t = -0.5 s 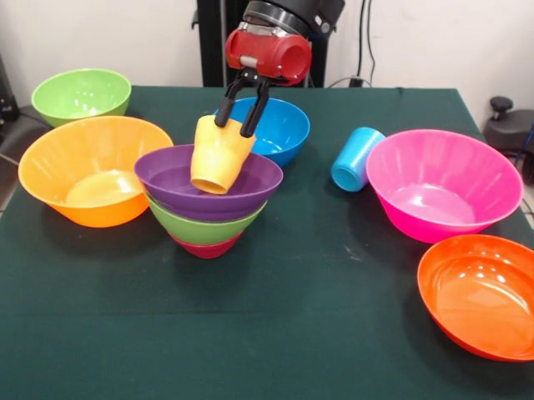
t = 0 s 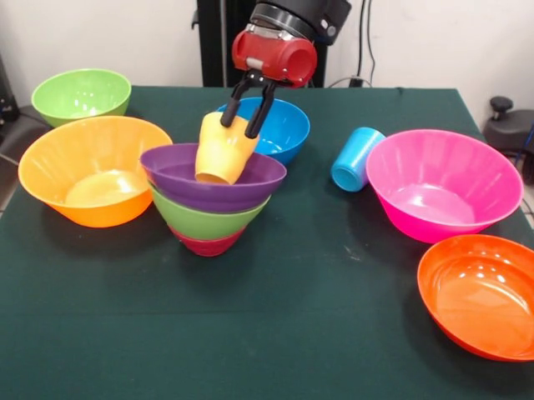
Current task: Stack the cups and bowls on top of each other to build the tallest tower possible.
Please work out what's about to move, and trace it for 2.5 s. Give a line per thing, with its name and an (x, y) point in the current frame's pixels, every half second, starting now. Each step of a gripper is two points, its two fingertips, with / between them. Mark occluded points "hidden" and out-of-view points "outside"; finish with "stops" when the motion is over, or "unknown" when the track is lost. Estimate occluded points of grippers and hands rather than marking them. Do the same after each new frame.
yellow cup: (226, 149) (249, 146) (315, 161) (321, 157) stops
purple bowl: (213, 179) (239, 166) (291, 170) (311, 180) (306, 177) (305, 176)
pale green bowl: (210, 203) (229, 187) (280, 187) (304, 202) (300, 198) (299, 198)
small red bowl: (207, 232) (217, 223) (250, 221) (255, 228) stops
light blue cup: (358, 159) (358, 159) (365, 155) stops
gripper: (247, 134)/(229, 125) (262, 130)/(245, 118) (258, 122)/(243, 108) (248, 117)/(234, 104) (230, 116)/(218, 103) (227, 113)/(213, 100)

